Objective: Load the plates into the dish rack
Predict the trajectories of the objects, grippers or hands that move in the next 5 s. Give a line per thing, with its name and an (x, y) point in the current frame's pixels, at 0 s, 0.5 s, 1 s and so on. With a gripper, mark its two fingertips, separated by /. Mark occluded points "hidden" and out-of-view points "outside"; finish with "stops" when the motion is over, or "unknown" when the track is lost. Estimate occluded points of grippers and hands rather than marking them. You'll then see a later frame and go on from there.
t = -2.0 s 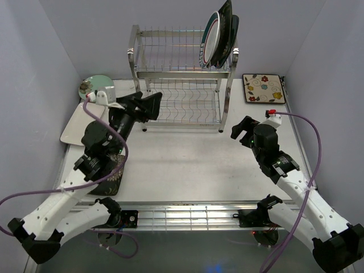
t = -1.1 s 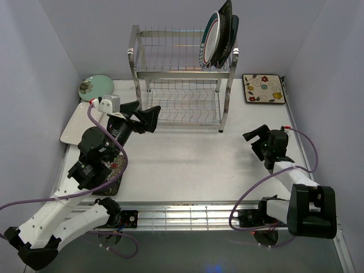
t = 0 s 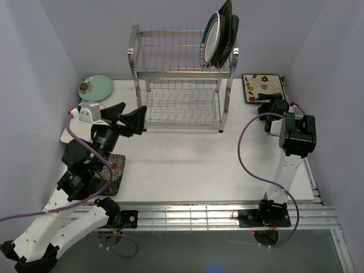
cream square plate with colorful flowers: (264, 89) (264, 88) (264, 88) (263, 97) (261, 118) (270, 137) (273, 139) (270, 138) (266, 138) (267, 130) (273, 115)
robot's left gripper: (125, 102)/(145, 105) (126, 101)/(145, 104) (128, 101)/(146, 104) (128, 101)/(146, 104) (128, 100)/(146, 104) (129, 101)/(147, 105) (140, 101)/(157, 106) (152, 105)/(167, 111) stops
robot's right gripper: (260, 95)/(260, 108) (264, 89)/(263, 100) (262, 97)/(262, 98) (262, 104)/(261, 105) (258, 128)/(258, 130) (268, 148)/(268, 149) (270, 150)/(271, 151) (270, 148)/(271, 149) (268, 146)/(269, 147) (272, 139)/(274, 140) (279, 126)/(281, 126)

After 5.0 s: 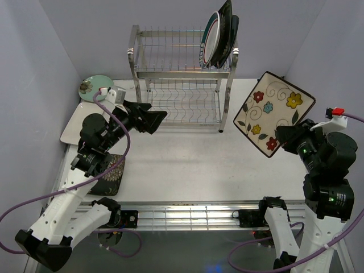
cream square plate with colorful flowers: (274, 114) (284, 85) (300, 56) (305, 41) (304, 40) (288, 47) (284, 49) (284, 47) (287, 37) (283, 30) (245, 41)
robot's left gripper: (151, 104)/(166, 111) (160, 106)/(173, 109) (174, 108)/(184, 106) (187, 97)/(197, 94) (189, 96)/(200, 94) (188, 95)/(199, 93) stops
robot's right gripper: (279, 126)/(281, 126) (291, 102)/(292, 103) (302, 81)/(304, 82) (310, 67)/(312, 68) (311, 65)/(313, 65) (296, 73)/(297, 73) (292, 70)/(293, 70) (290, 68)/(292, 69) (294, 58)/(295, 58) (290, 50)/(291, 51) (251, 58)/(253, 58)

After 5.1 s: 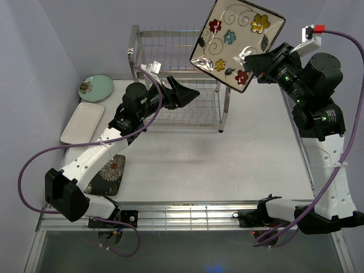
cream square plate with colorful flowers: (237, 43) (192, 46) (174, 32) (193, 21) (198, 23) (202, 27) (202, 31) (201, 33) stops
robot's left gripper: (187, 94)/(198, 92) (175, 102)/(187, 99) (165, 104)/(178, 102) (153, 111)/(167, 110) (139, 115)/(155, 117) (135, 120)/(152, 123) (135, 122)/(152, 126) stops
robot's right gripper: (246, 57)/(247, 57) (204, 56)/(206, 56) (187, 42)/(190, 41) (201, 28)/(204, 27) (205, 23)/(208, 23) (209, 26)/(211, 26) (208, 30)/(210, 30) (202, 36)/(204, 36) (202, 39)/(204, 39) (207, 28)/(217, 30) (210, 32)/(226, 33)

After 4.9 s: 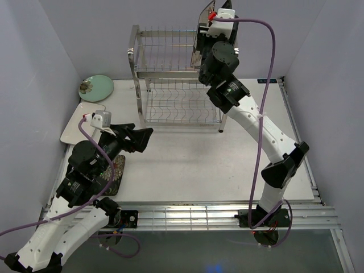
robot's left gripper: (134, 123)/(151, 127) (133, 124)/(150, 128) (129, 124)/(146, 129) (127, 125)/(145, 129) (126, 125)/(144, 128) (125, 133)/(142, 130) (123, 147)/(138, 139) (122, 156)/(139, 148) stops
robot's right gripper: (208, 30)/(224, 31) (235, 42)/(255, 46) (230, 87)/(250, 87) (223, 111)/(241, 111) (256, 114)/(268, 119) (265, 118)/(278, 120) (275, 107)/(293, 108) (288, 103)/(314, 97) (301, 104)/(333, 90) (310, 96)/(348, 87) (286, 100)/(337, 86)

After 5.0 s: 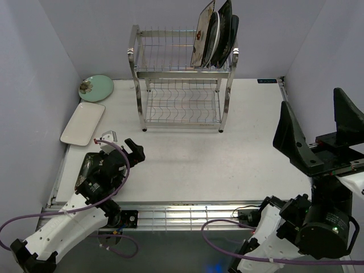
robot's left gripper: (124, 154)/(141, 147) (124, 154)/(142, 147) (124, 154)/(142, 147) (124, 154)/(142, 147) (122, 155)/(140, 147) (120, 160)/(138, 151) (119, 161)/(137, 152) (119, 160)/(136, 151) (119, 160)/(136, 151) (119, 160)/(136, 151) (116, 159)/(132, 148)
robot's right gripper: (289, 98)/(339, 86) (289, 96)/(325, 82) (283, 105)/(327, 86) (271, 109)/(314, 92) (279, 105)/(297, 106) (268, 124)/(281, 128) (262, 132)/(273, 137) (259, 129)/(270, 132) (247, 127)/(258, 129) (217, 137)/(228, 136) (197, 151)/(208, 150)

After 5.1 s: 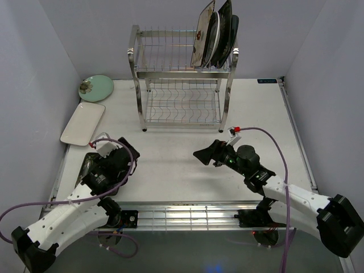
black square floral plate: (101, 173) (101, 173) (101, 173) (101, 173) (101, 173) (101, 173) (103, 174) (115, 175) (133, 168) (151, 160) (169, 153)
robot's left gripper: (115, 158)/(131, 147) (112, 158)/(127, 145) (110, 155)/(123, 142) (99, 156)/(116, 145) (97, 156)/(114, 146) (98, 156)/(115, 146) (99, 156)/(115, 146) (99, 156)/(116, 146) (105, 154)/(122, 146) (107, 151)/(125, 143) (107, 150)/(125, 143)
robot's right gripper: (194, 153)/(205, 152) (170, 161)/(180, 161) (149, 159)/(157, 160) (129, 162)/(139, 165) (119, 163)/(128, 166) (115, 165)/(123, 167) (119, 168)/(120, 169) (133, 170)/(134, 170) (153, 166)/(153, 167) (173, 157)/(173, 157) (186, 150)/(187, 150)

